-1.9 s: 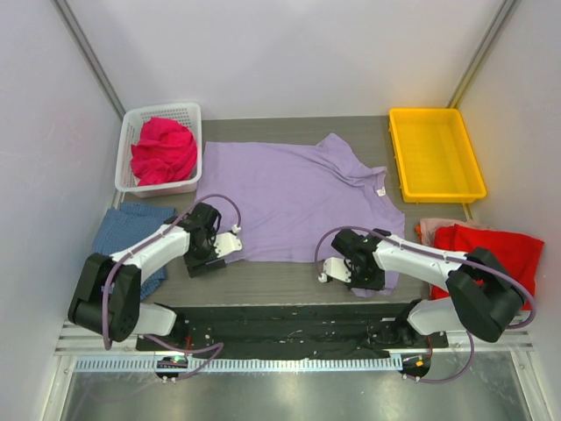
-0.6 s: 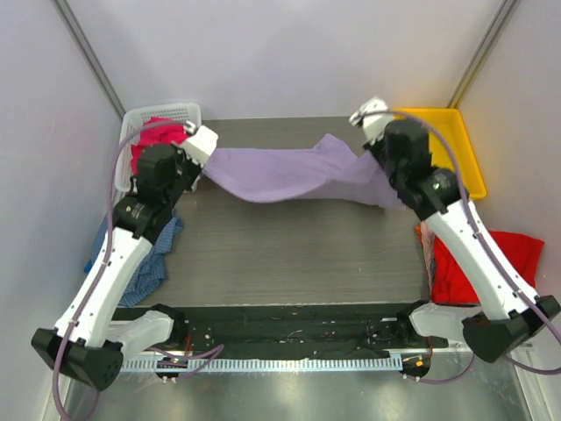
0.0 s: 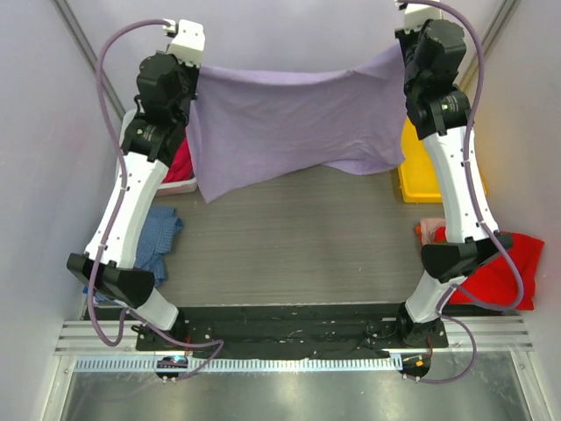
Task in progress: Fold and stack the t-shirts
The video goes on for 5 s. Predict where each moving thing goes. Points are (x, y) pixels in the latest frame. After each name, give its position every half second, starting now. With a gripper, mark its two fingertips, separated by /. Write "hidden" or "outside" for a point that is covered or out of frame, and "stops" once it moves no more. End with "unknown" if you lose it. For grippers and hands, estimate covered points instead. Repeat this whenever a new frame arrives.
lavender t-shirt: (296, 123) (320, 86) (320, 160) (292, 96) (301, 77) (306, 145) (304, 177) (302, 187) (302, 195) (302, 202) (299, 209)
robot's left gripper: (179, 64)/(180, 64) (98, 69)/(98, 69) (121, 50)/(121, 50) (136, 16)/(136, 16) (137, 34)/(138, 34) (181, 149)/(182, 149) (187, 185)/(187, 185) (195, 213)/(196, 213) (187, 229)/(188, 229) (181, 239)/(181, 239) (179, 245)/(182, 251)
robot's right gripper: (427, 30)/(427, 30) (551, 7)/(551, 7) outside outside outside (404, 152)/(404, 152) (395, 189)/(395, 189) (387, 243)/(387, 243) (388, 266)/(388, 266) (389, 275)/(389, 275) (393, 285)/(396, 276)

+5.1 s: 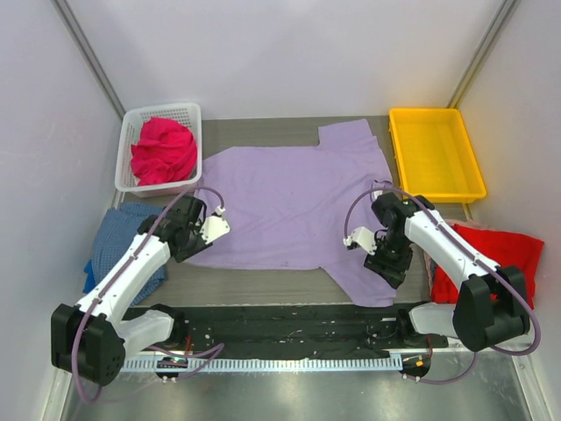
white plastic basket: (160, 149) (160, 149) (160, 149) (153, 149) (137, 149) stops
crumpled pink-red t-shirt: (163, 152) (163, 152) (163, 152) (156, 151) (140, 152) stops
robot's left gripper: (178, 244)/(183, 254) (178, 209)/(195, 230) (194, 149)/(212, 166) (185, 147)/(203, 161) (157, 145)/(177, 157) (161, 136)/(184, 147) (196, 142)/(215, 155) (200, 156)/(217, 169) (200, 155)/(217, 168) stops
robot's right gripper: (393, 287)/(397, 275) (381, 249)/(393, 228) (365, 210)/(383, 191) (366, 219)/(383, 201) (365, 225)/(382, 207) (361, 215)/(380, 199) (354, 179)/(375, 165) (352, 174)/(371, 161) (364, 158)/(383, 146) (365, 163)/(383, 151) (366, 158)/(383, 145)

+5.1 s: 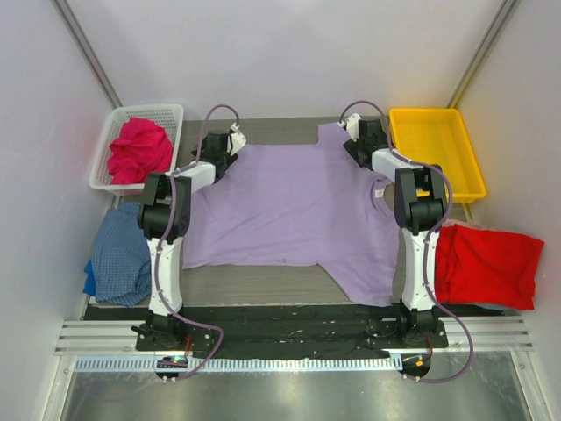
robot's left gripper: (198, 151)/(213, 165) (198, 147)/(212, 161) (199, 156)/(216, 171) (192, 178)/(209, 196) (195, 200)/(210, 219) (196, 213)/(209, 231) (198, 214)/(209, 234) (196, 217)/(208, 238) (195, 215)/(207, 237) (193, 216)/(205, 237) (198, 209)/(208, 231)
robot's right gripper: (366, 157)/(384, 144) (370, 154)/(387, 140) (374, 156)/(394, 143) (374, 192)/(393, 175) (368, 244)/(379, 223) (368, 254)/(377, 233) (373, 262)/(381, 240) (378, 269)/(385, 247) (365, 277)/(371, 253) (374, 294)/(377, 271) (380, 299)/(378, 278)

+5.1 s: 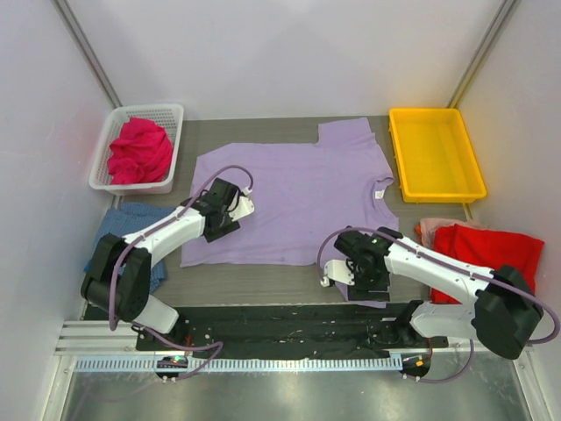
lavender t-shirt: (297, 206) (297, 206) (297, 206) (297, 206) (297, 206) (297, 206) (297, 205) (297, 201) (296, 196) (294, 191) (294, 188)
robot's left gripper: (198, 209)/(209, 231) (196, 206)/(207, 227) (190, 215)/(199, 236) (180, 244)/(186, 266) (182, 253)/(188, 273) (186, 259)/(187, 265) (186, 257)/(186, 257) (187, 242)/(187, 242) (193, 222)/(193, 222) (190, 218)/(190, 218) (188, 221)/(188, 221)
robot's right gripper: (380, 300)/(377, 279) (378, 302)/(375, 287) (373, 294)/(373, 294) (372, 290)/(372, 290) (372, 288)/(372, 288) (373, 287)/(373, 287) (372, 280)/(372, 280) (372, 256)/(372, 256) (375, 232)/(375, 232) (373, 208)/(373, 208) (365, 193)/(365, 193)

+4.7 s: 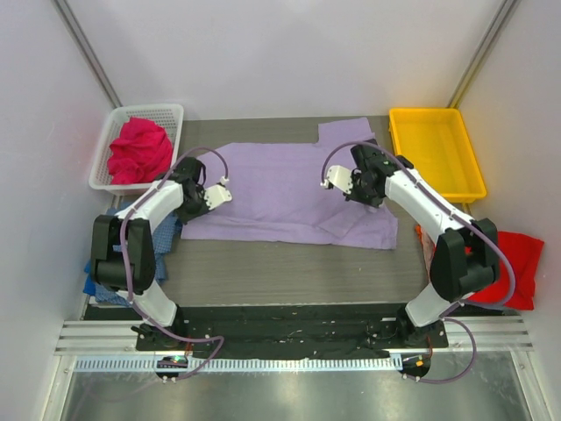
robot's left gripper: (188, 219)/(188, 219) (189, 220)/(189, 221) (190, 213)/(190, 214) (188, 209)/(189, 210) (190, 202)/(190, 202) (190, 203)/(190, 203) (191, 201)/(191, 201) (190, 196)/(191, 199) (182, 182)/(194, 201) stops
robot's right gripper: (370, 202)/(370, 202) (362, 187)/(362, 187) (370, 181)/(370, 181) (375, 180)/(375, 180) (373, 177)/(373, 177) (371, 175)/(371, 175) (372, 176)/(372, 176) (371, 181)/(375, 171) (364, 189)/(370, 178) (340, 200)/(347, 187) (337, 204)/(344, 192)

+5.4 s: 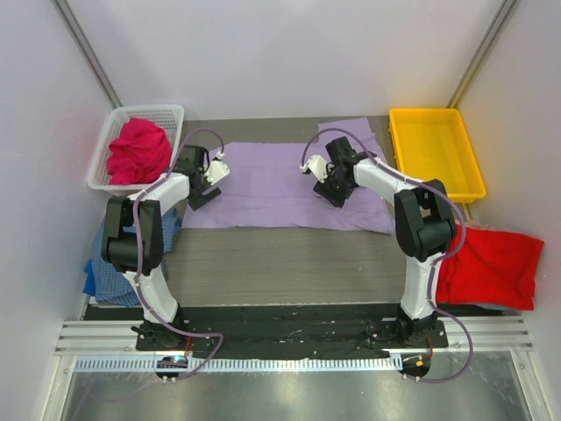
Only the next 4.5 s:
robot's right gripper: (334, 205)/(341, 194) (333, 206)/(338, 198) (336, 201)/(336, 201) (333, 181)/(333, 181) (331, 175)/(331, 175) (331, 184)/(338, 171) (342, 193)/(353, 174) (357, 220)/(367, 200) (366, 217)/(377, 198) (373, 209)/(384, 191)

